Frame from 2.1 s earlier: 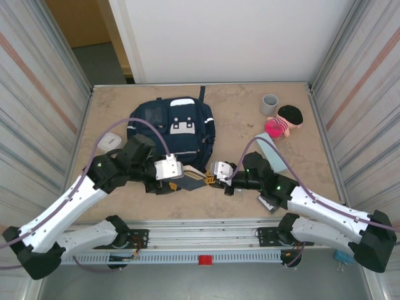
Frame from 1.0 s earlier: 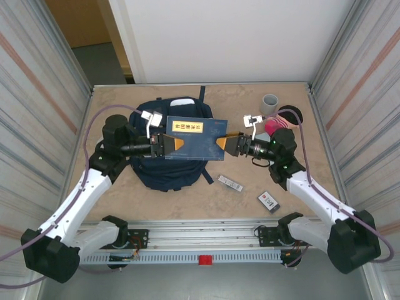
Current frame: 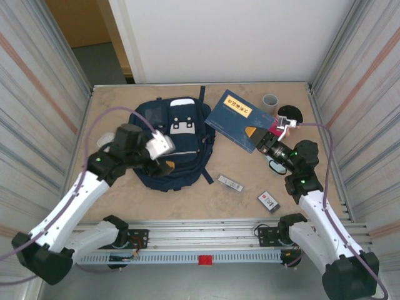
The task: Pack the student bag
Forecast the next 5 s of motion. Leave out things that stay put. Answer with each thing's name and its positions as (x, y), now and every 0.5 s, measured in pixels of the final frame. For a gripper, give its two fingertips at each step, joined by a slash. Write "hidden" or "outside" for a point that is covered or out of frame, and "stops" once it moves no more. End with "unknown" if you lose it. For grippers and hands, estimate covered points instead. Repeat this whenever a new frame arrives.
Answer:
dark blue book with yellow label: (239, 121) (241, 126) (240, 128) (239, 126) (228, 133) (216, 141) (205, 148) hidden hidden (176, 137) (176, 137)
navy blue backpack: (171, 142) (171, 142) (172, 142) (174, 141) (177, 142) (179, 143) (181, 144) (180, 144) stops
robot's left gripper: (162, 145)/(172, 162) (165, 150)/(170, 169) (168, 147)/(172, 162) (177, 147)/(177, 147) (177, 127)/(177, 127) (179, 123)/(179, 123) (183, 123)/(183, 123) (181, 119)/(181, 119) (180, 118)/(180, 118) (177, 117)/(177, 117) (180, 129)/(180, 129)
robot's right gripper: (248, 128)/(248, 128) (248, 133)/(249, 134) (247, 135)/(248, 135) (246, 133)/(247, 134) (251, 133)/(252, 134) (219, 165)/(220, 166) (211, 149)/(212, 151) (186, 141)/(188, 142) (182, 141)/(186, 148) (191, 148)/(199, 156) (219, 152)/(229, 156)

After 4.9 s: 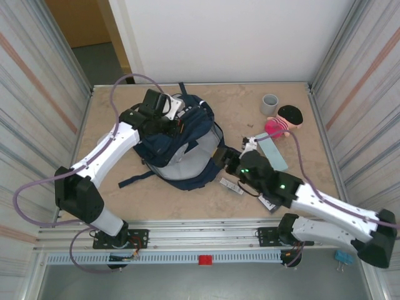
navy blue backpack: (179, 142) (178, 142) (178, 142) (177, 142) (178, 137) (179, 131) (179, 131) (178, 133) (175, 136) (174, 142) (170, 144)
robot's left gripper: (179, 126)/(179, 126) (173, 138)/(190, 144) (138, 148)/(156, 144) (135, 162)/(150, 155) (135, 163)/(149, 157) (143, 164)/(153, 160) (151, 156)/(155, 156) (164, 158)/(164, 158) (173, 168)/(174, 168) (165, 175)/(165, 175) (166, 180)/(166, 180)
robot's right gripper: (216, 151)/(225, 156) (225, 157)/(242, 153) (193, 175)/(207, 157) (184, 188)/(188, 172) (193, 159)/(194, 158) (201, 150)/(201, 149) (201, 148)/(201, 148) (201, 147)/(202, 146) (190, 154)/(191, 153) (212, 134)/(226, 135) (200, 156)/(213, 160)

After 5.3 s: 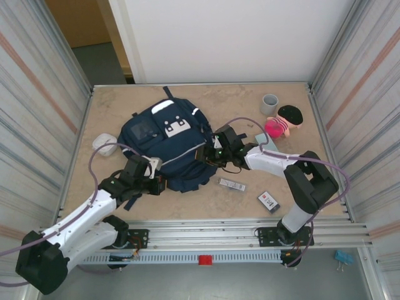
navy blue backpack: (168, 144) (164, 147) (167, 146) (168, 146) (168, 146) (168, 146) (171, 147) (172, 147) stops
robot's left gripper: (165, 183)/(165, 183) (180, 188)/(180, 188) (192, 174)/(200, 178) (179, 159)/(192, 172) (170, 174)/(176, 190) (176, 178)/(180, 187) (181, 181)/(181, 181) (191, 182)/(191, 182) stops
robot's right gripper: (197, 156)/(205, 159) (191, 151)/(197, 154) (200, 138)/(211, 140) (211, 139)/(222, 137) (206, 174)/(215, 171) (210, 173)/(219, 170) (215, 172)/(223, 169) (215, 188)/(221, 184) (206, 187)/(211, 185) (202, 185)/(206, 183) (201, 182)/(204, 181)

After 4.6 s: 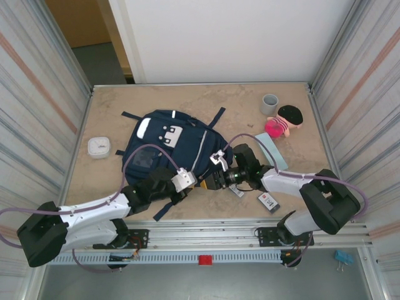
navy blue backpack: (174, 149) (174, 149) (174, 149) (172, 150) (171, 153) (170, 155) (177, 156) (182, 156) stops
robot's left gripper: (193, 184)/(193, 184) (194, 183)/(194, 183) (191, 180)/(191, 180) (179, 173)/(188, 182) (151, 177)/(170, 175) (137, 184)/(151, 174) (140, 167)/(155, 158) (144, 149)/(159, 138) (127, 183)/(140, 167) (128, 198)/(138, 179) (141, 201)/(149, 185)
robot's right gripper: (201, 184)/(205, 183) (201, 180)/(203, 180) (212, 173)/(213, 172) (220, 173)/(220, 173) (216, 179)/(216, 179) (209, 185)/(209, 185) (198, 195)/(198, 195) (178, 192)/(178, 192) (173, 191)/(174, 191) stops

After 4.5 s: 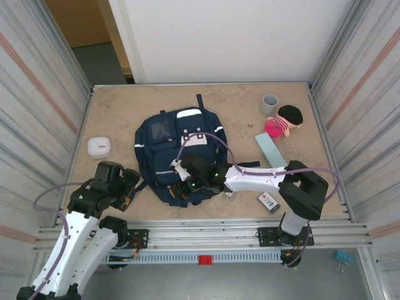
robot's left gripper: (127, 197)/(137, 178) (139, 201)/(147, 185) (154, 190)/(159, 180) (155, 184)/(156, 184) (145, 183)/(145, 183) (145, 184)/(145, 184) (145, 183)/(145, 183) (145, 183)/(145, 183) (141, 180)/(141, 180) (125, 182)/(133, 173) (121, 158)/(133, 155)
robot's right gripper: (172, 190)/(172, 190) (172, 191)/(172, 190) (171, 192)/(171, 191) (172, 191)/(173, 191) (199, 187)/(199, 187) (197, 198)/(197, 197) (193, 200)/(198, 197) (192, 196)/(194, 195) (200, 184)/(201, 184) (210, 186)/(210, 186) (208, 182)/(209, 182)

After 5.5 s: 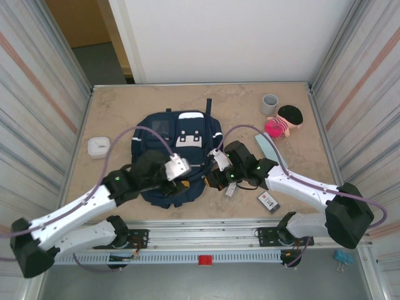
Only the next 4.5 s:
navy blue backpack: (176, 157) (176, 157) (178, 158) (179, 159) (179, 159) (179, 159) (179, 155) (181, 154) (178, 161) (176, 168)
robot's left gripper: (177, 164)/(186, 181) (191, 177)/(191, 179) (187, 178)/(187, 179) (177, 163)/(184, 182) (172, 159)/(178, 180) (182, 165)/(185, 187) (184, 166)/(185, 167) (186, 156)/(187, 156) (178, 157)/(178, 157) (164, 167)/(164, 168)
robot's right gripper: (206, 180)/(207, 180) (208, 177)/(209, 176) (225, 159)/(225, 159) (226, 144)/(235, 144) (224, 157)/(233, 154) (220, 167)/(229, 164) (216, 172)/(225, 168) (201, 176)/(211, 174) (191, 189)/(201, 184) (211, 175)/(221, 166)

